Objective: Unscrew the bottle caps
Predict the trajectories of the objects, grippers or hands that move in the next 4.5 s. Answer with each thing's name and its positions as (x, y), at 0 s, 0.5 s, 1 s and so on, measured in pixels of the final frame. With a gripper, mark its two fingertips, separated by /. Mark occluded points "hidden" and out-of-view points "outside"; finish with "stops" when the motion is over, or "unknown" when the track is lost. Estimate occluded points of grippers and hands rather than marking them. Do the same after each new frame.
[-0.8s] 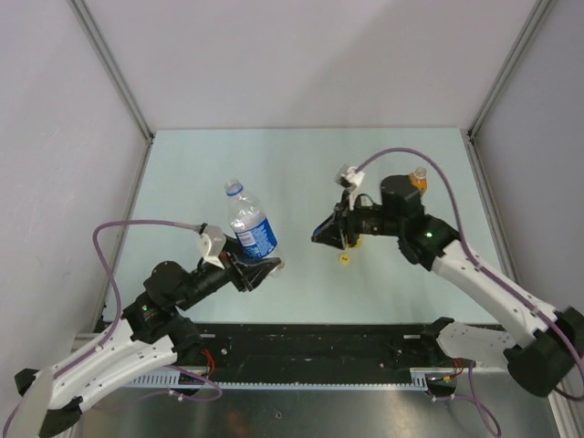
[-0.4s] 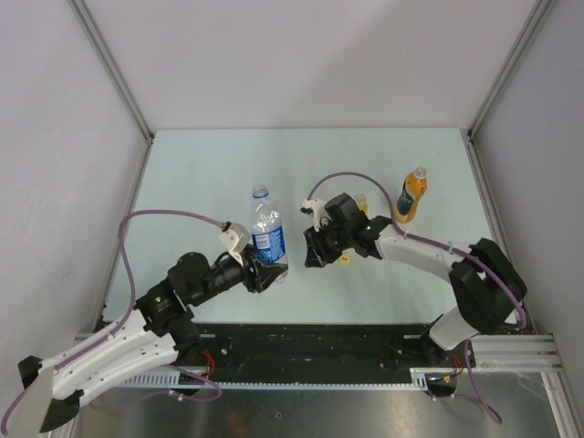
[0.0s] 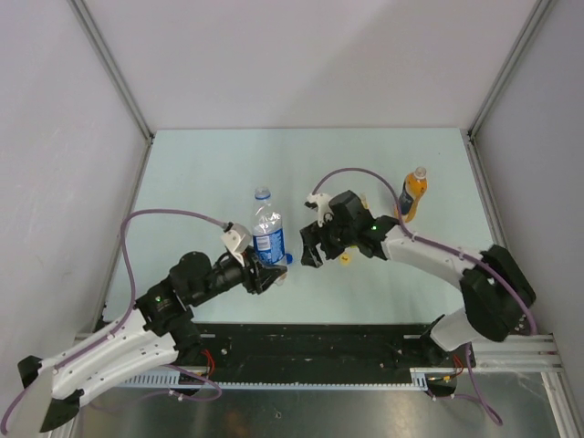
clear water bottle with blue label: (268, 237) (287, 247) (304, 257) (308, 261) (313, 251) (320, 243) (320, 246) stops
robot's left gripper: (275, 254)/(286, 266) (285, 257)/(294, 270) (305, 275)/(310, 290) (298, 264)/(309, 294) (278, 243)/(297, 271) (281, 245)/(301, 272) (281, 245)/(301, 272) (279, 244)/(299, 270) (275, 244)/(300, 261) (244, 240)/(268, 237)
robot's right gripper: (302, 262)/(320, 249) (311, 230)/(322, 206) (302, 217)/(306, 200) (304, 214)/(305, 207) (306, 220)/(312, 212) (312, 218)/(320, 211) (313, 218)/(326, 206) (312, 224)/(334, 198) (313, 219)/(335, 186) (348, 184)/(371, 168)

